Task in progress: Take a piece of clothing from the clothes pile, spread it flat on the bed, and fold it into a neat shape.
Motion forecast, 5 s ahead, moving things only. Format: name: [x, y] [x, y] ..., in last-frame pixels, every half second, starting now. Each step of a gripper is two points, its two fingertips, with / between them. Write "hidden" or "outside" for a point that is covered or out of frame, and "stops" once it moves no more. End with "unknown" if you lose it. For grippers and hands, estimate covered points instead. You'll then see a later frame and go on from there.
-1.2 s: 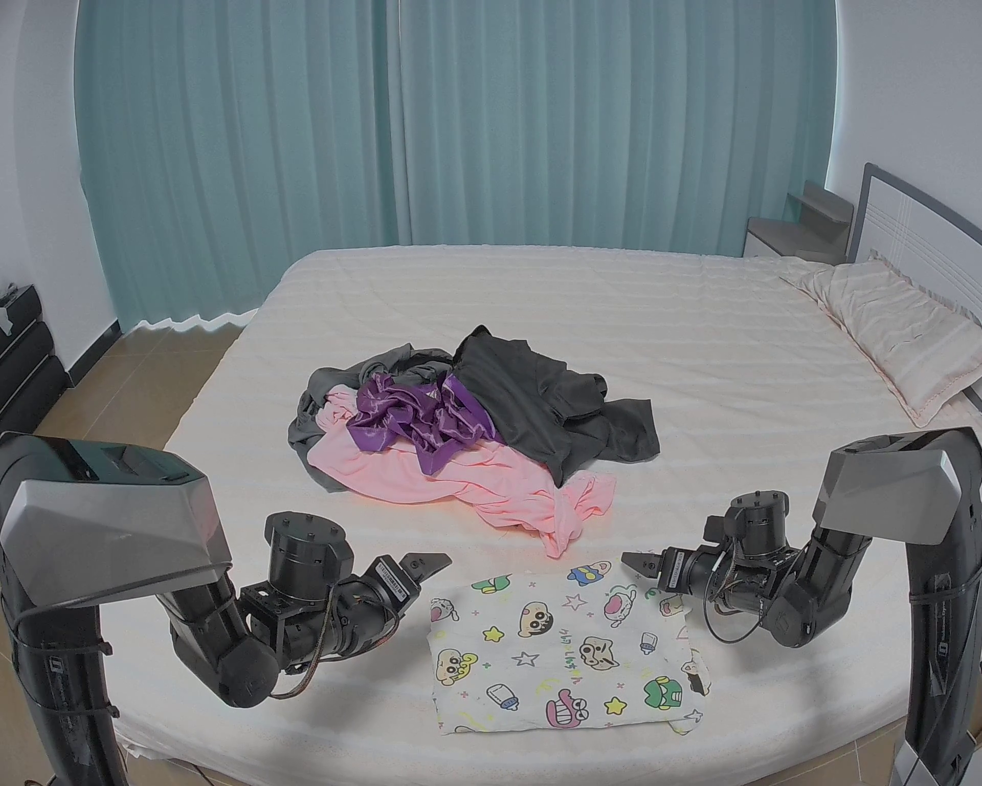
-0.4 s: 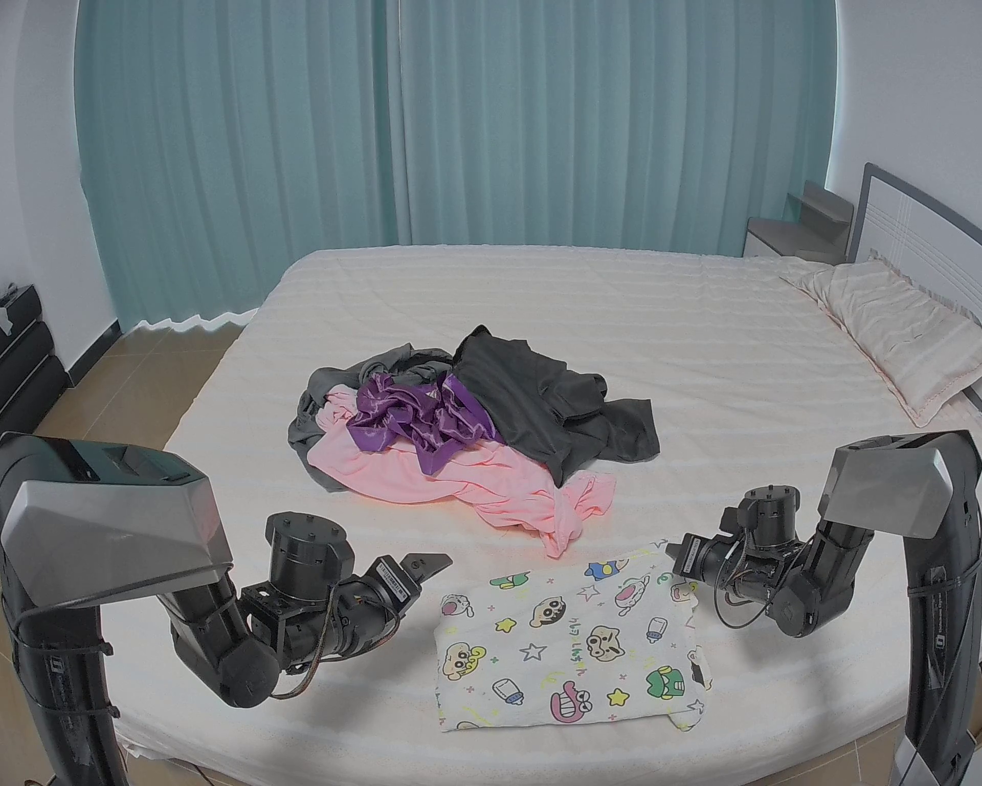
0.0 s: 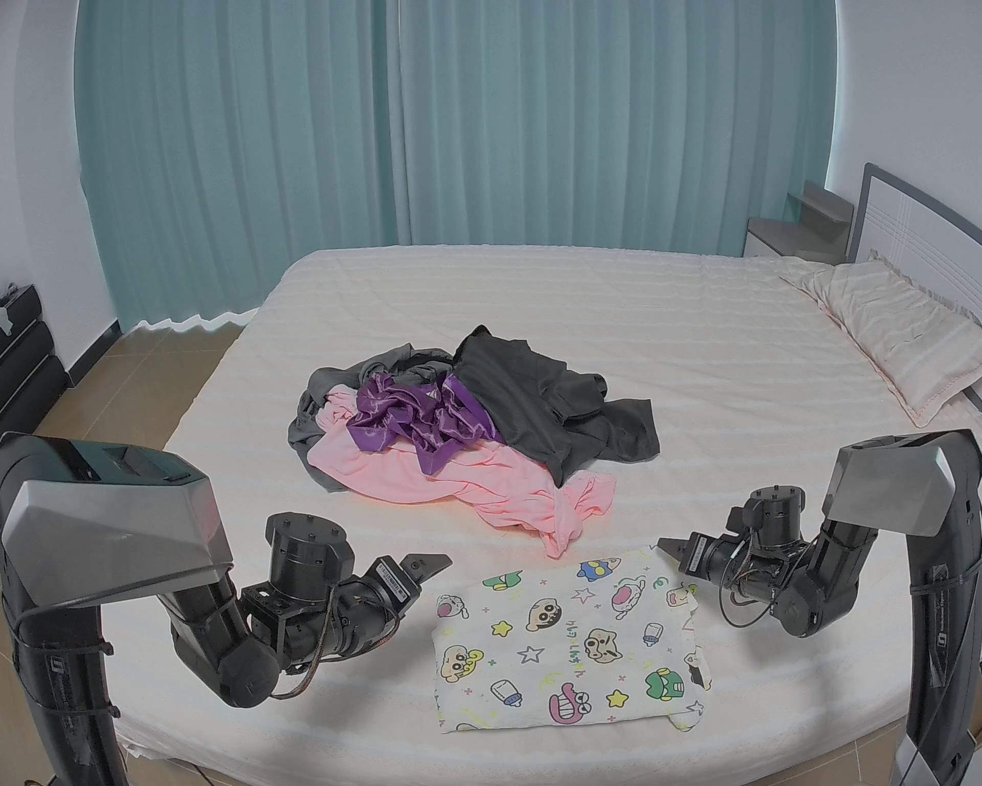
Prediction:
robot's left gripper: [402, 611]/[447, 561] [342, 542]/[387, 489] [191, 468]/[238, 410] [64, 526]/[99, 484] [7, 574]/[43, 559] outside/[8, 609] outside/[31, 638] [44, 646]/[118, 694] [16, 640]/[85, 667] [28, 648]/[96, 676] [41, 653]/[110, 687]
robot's right gripper: [663, 541]/[692, 550] [729, 486]/[774, 508] [809, 464]/[849, 488] [866, 509]/[901, 521] [881, 629]/[923, 606] [905, 677]/[958, 634] [926, 666]/outside [902, 695]/[955, 642] [905, 689]/[958, 638] [899, 696]/[953, 639] [898, 697]/[951, 640]

